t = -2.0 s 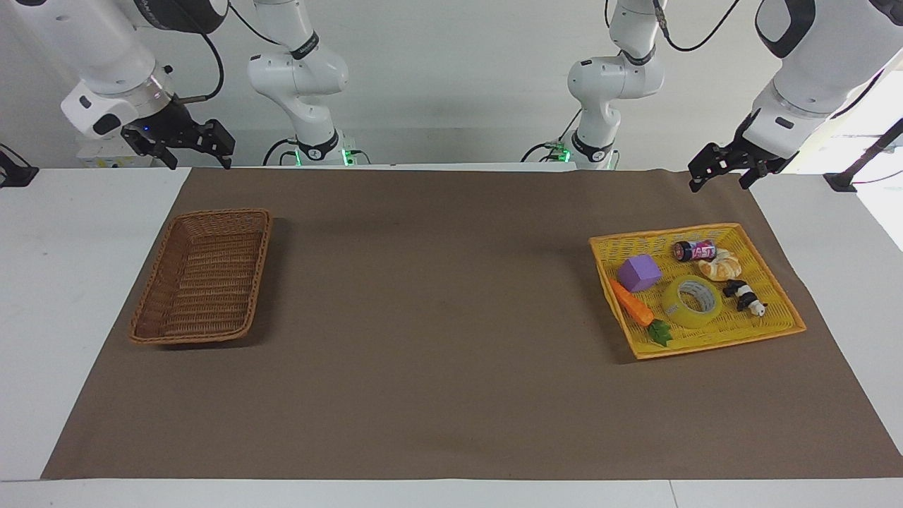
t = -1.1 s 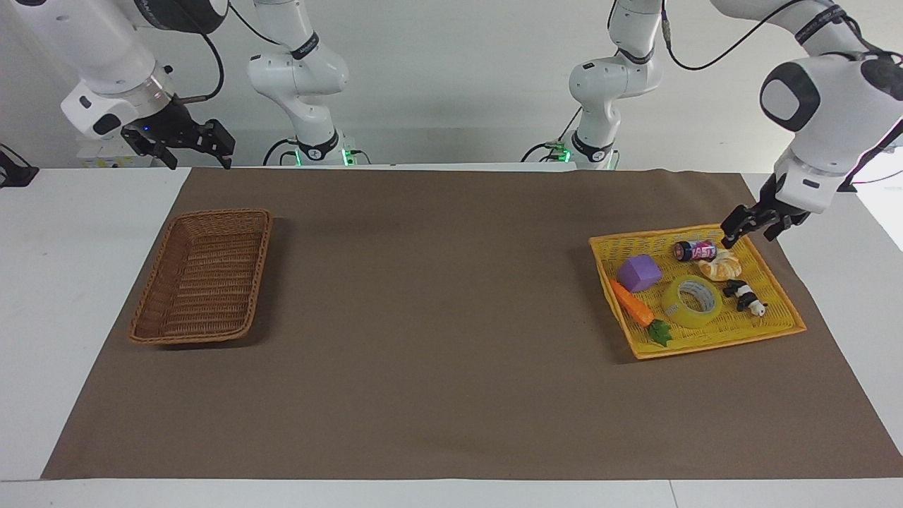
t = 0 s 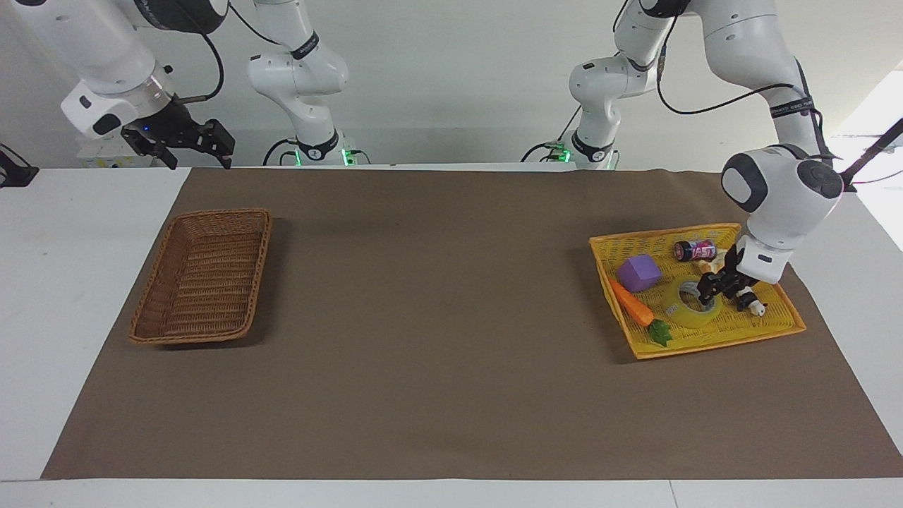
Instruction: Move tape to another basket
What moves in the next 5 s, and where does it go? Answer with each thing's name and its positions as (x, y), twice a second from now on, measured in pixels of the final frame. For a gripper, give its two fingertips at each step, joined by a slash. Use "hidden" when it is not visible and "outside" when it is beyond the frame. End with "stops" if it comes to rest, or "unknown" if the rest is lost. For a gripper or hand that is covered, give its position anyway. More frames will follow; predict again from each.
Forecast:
yellow tape roll: (691, 301) (691, 301) (692, 302) (706, 298) (645, 284) (569, 272) (554, 270) (549, 268) (527, 257) (514, 247) (516, 246)
robot's left gripper: (705, 302)/(728, 296) (694, 303)/(716, 299) (697, 303)/(705, 301) (714, 300)/(722, 298) (661, 287)/(670, 286) (579, 278)/(588, 276) (566, 276)/(575, 275) (562, 274)/(571, 273) (535, 263)/(544, 262) (527, 254)/(537, 253) (528, 252)/(538, 252)
robot's right gripper: (176, 165)/(227, 165) (176, 165)/(227, 165) (176, 165)/(227, 165) (176, 165)/(227, 165) (176, 165)/(227, 165) (176, 165)/(226, 165) (205, 178)/(249, 167) (318, 233)/(343, 210) (415, 269)/(435, 252) (459, 275)/(479, 262) (465, 271)/(486, 259)

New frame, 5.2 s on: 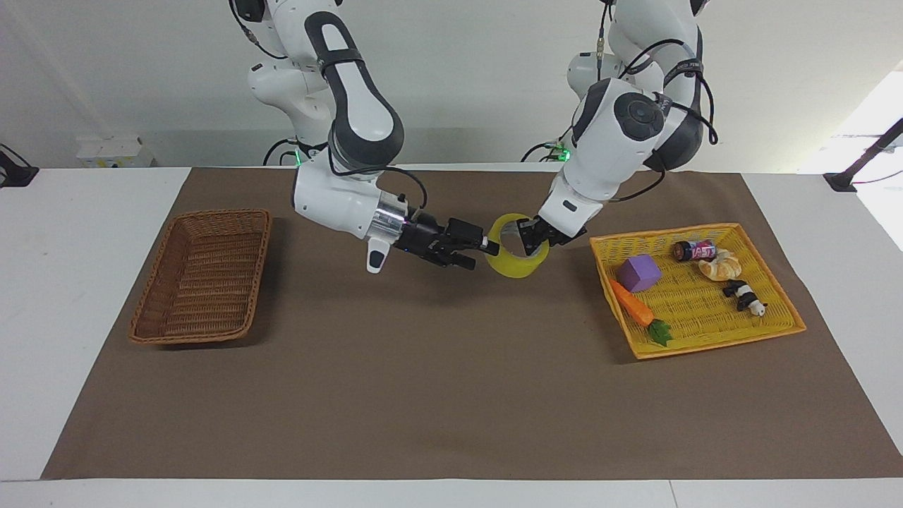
yellow tape roll: (516, 246) (516, 246) (516, 246) (518, 244) (517, 255) (478, 266) (350, 267) (246, 258) (222, 250) (226, 259) (218, 266)
robot's left gripper: (529, 252)/(538, 252) (529, 252)/(538, 252) (529, 252)/(538, 252) (530, 251)/(539, 251) (530, 248)/(544, 247) (594, 223)/(633, 218) (694, 229)/(730, 219) (721, 225)/(758, 210) (728, 217)/(767, 201) (735, 214)/(772, 198) (739, 200)/(778, 185)
robot's right gripper: (475, 265)/(497, 251) (484, 259)/(508, 245) (485, 259)/(507, 246) (493, 255)/(508, 246) (495, 254)/(509, 245) (481, 255)/(495, 246) (325, 267)/(335, 256) (200, 241)/(209, 229) (205, 248)/(213, 236) (209, 255)/(218, 244) (180, 268)/(206, 246)

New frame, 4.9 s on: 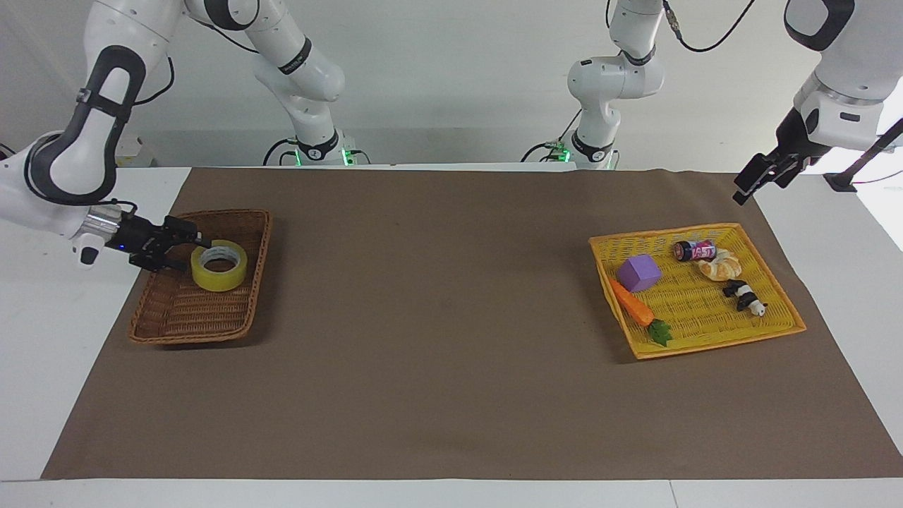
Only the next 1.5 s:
robot's right gripper: (188, 267)/(211, 246) (146, 240)/(190, 222) (143, 177)/(193, 173) (165, 183)/(217, 180)

